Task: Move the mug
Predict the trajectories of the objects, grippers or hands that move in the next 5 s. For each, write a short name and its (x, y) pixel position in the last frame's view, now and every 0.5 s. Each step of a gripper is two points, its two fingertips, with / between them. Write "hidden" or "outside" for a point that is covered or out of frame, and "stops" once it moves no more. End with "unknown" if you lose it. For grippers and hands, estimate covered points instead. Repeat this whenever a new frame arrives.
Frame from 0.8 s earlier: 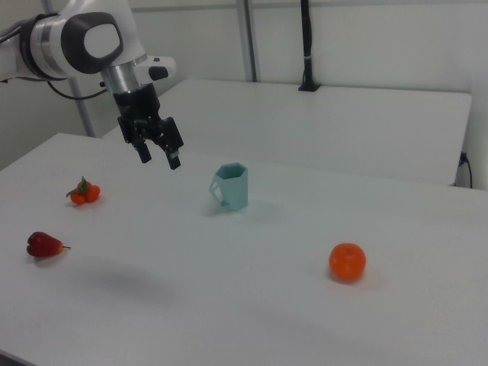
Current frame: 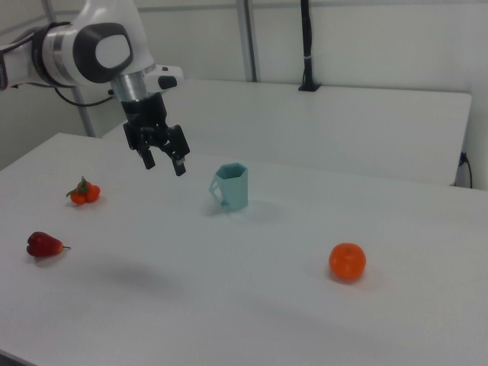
light teal mug: (231, 187) (231, 187) (231, 187) (231, 187) (232, 182) (234, 175) (217, 187) (197, 209) (185, 229) (174, 249) (172, 252)
gripper: (182, 174)/(154, 168) (199, 176)/(179, 164) (213, 193)/(198, 179) (219, 200)/(208, 188) (222, 197)/(217, 192) (223, 187)/(218, 183) (207, 187)/(201, 184) (179, 226)/(172, 225) (166, 247)/(160, 246) (163, 257)/(150, 254) (162, 230)/(137, 228)

